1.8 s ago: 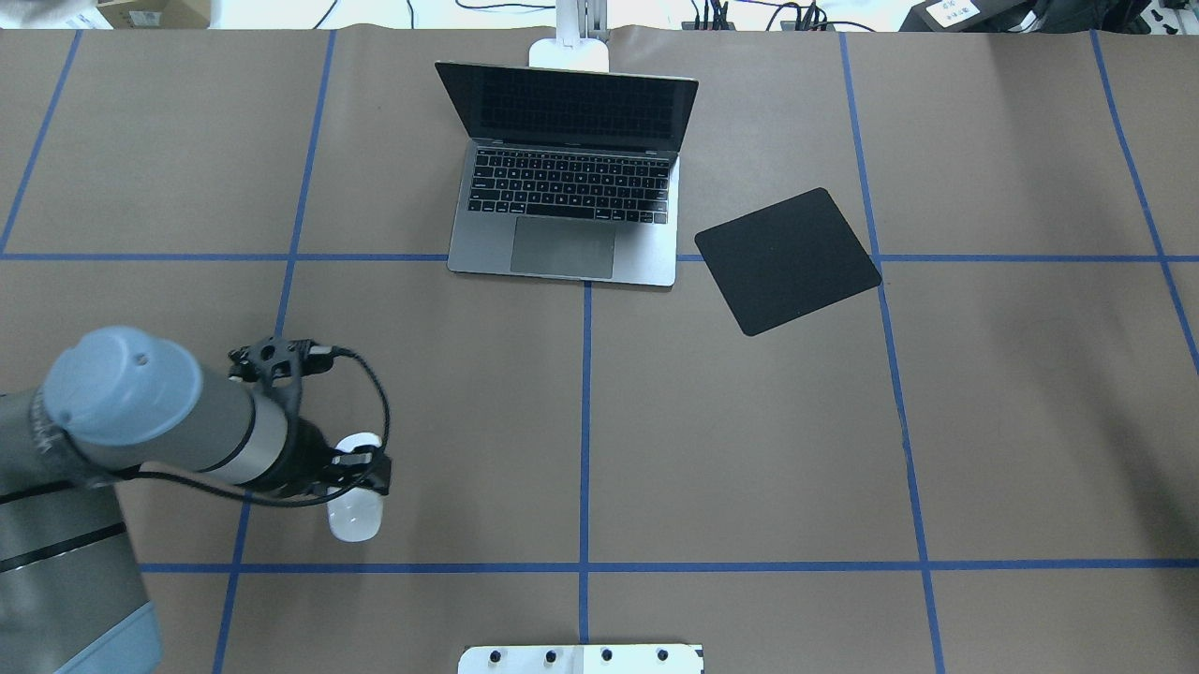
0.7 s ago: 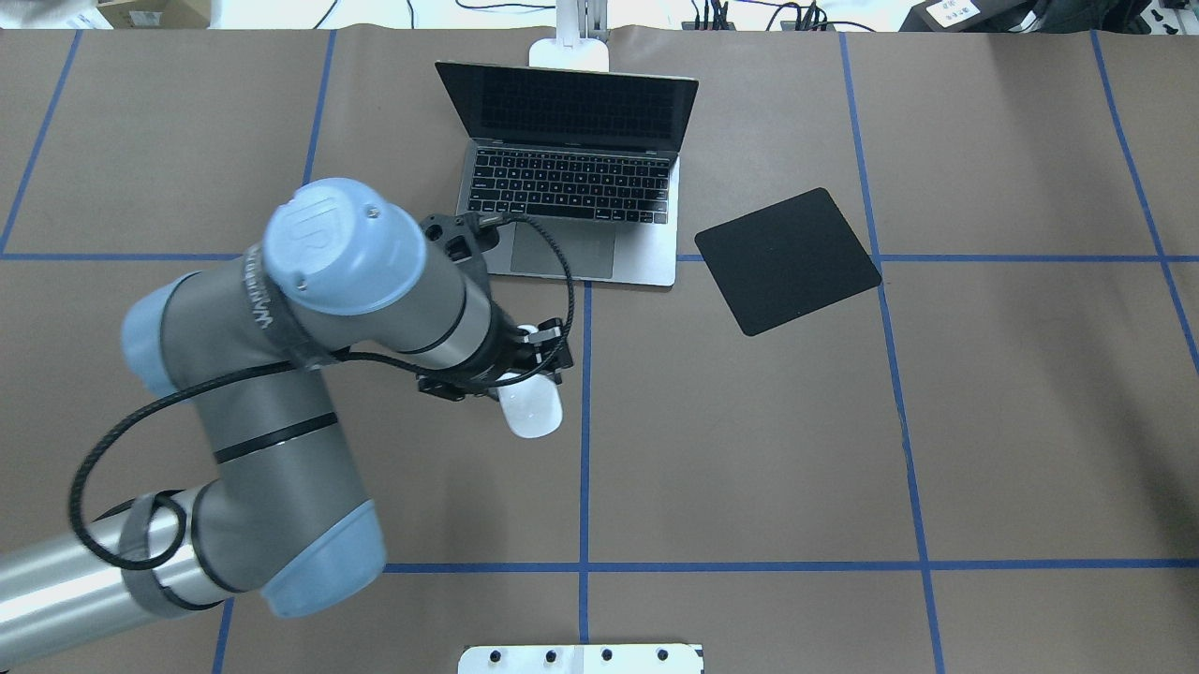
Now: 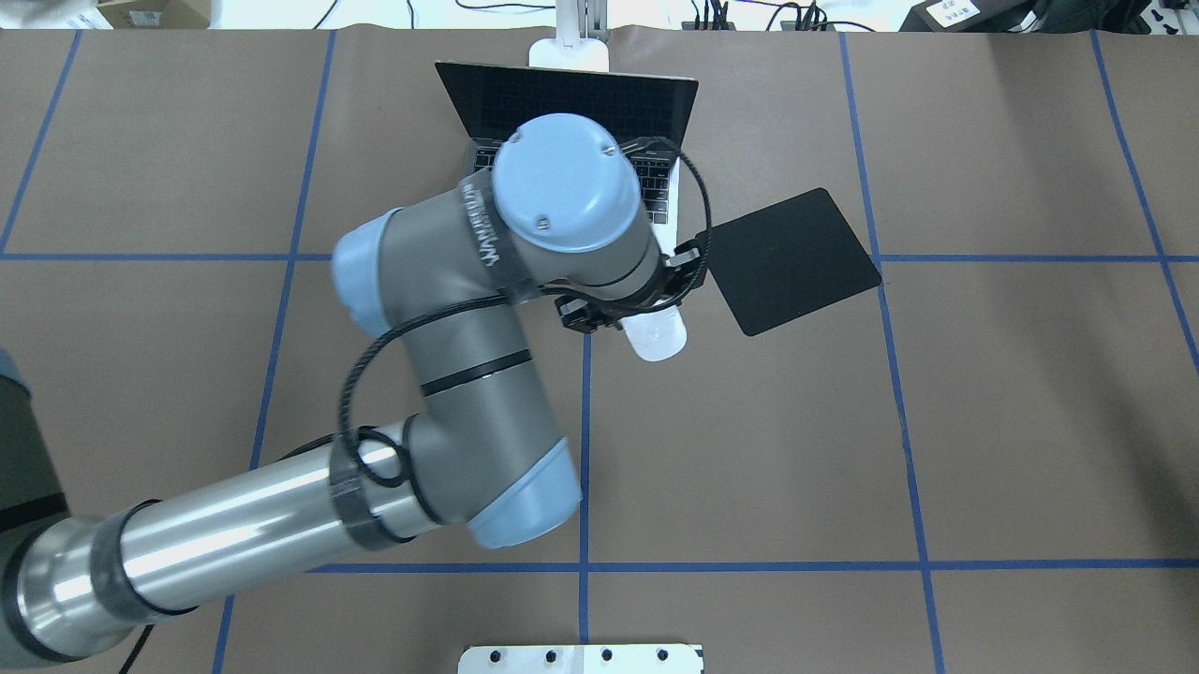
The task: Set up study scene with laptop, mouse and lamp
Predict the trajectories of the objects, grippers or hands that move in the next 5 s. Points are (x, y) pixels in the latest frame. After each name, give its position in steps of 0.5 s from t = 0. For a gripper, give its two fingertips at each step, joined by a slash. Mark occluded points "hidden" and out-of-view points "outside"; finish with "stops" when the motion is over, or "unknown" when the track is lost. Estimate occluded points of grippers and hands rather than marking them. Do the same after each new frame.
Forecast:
white computer mouse: (646, 305) (712, 254) (741, 251) (750, 262) (756, 276) (761, 281) (768, 279) (761, 284) (761, 285) (761, 285) hidden
robot's left gripper: (623, 317)/(674, 296) (689, 267)/(737, 244) (716, 256)/(762, 233) (731, 284)/(775, 262) (738, 287)/(782, 266) (744, 274)/(788, 253) (753, 267)/(798, 245) (748, 270)/(807, 240) (749, 266)/(809, 236) (748, 273)/(822, 243) (680, 296)/(757, 274)

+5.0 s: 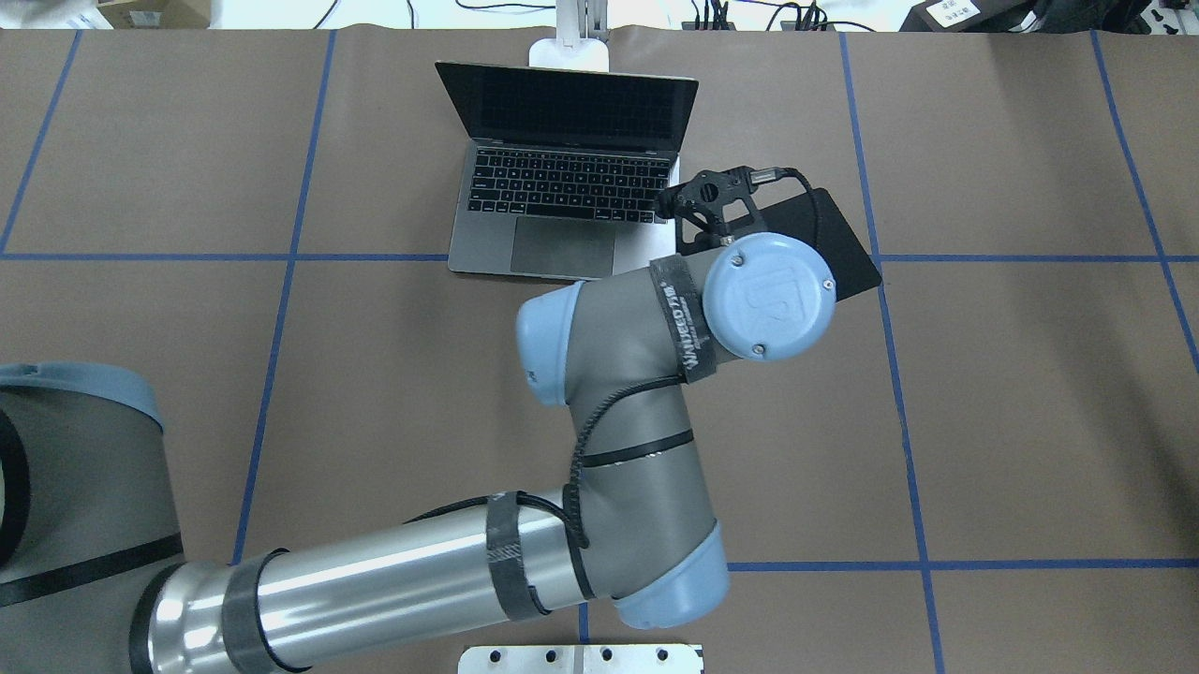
robot's left gripper: (671, 296)/(748, 274) (510, 271)/(590, 260) (392, 235)/(473, 231) (281, 209)/(362, 212) (139, 184)/(222, 191) outside/(62, 192) outside outside outside stops

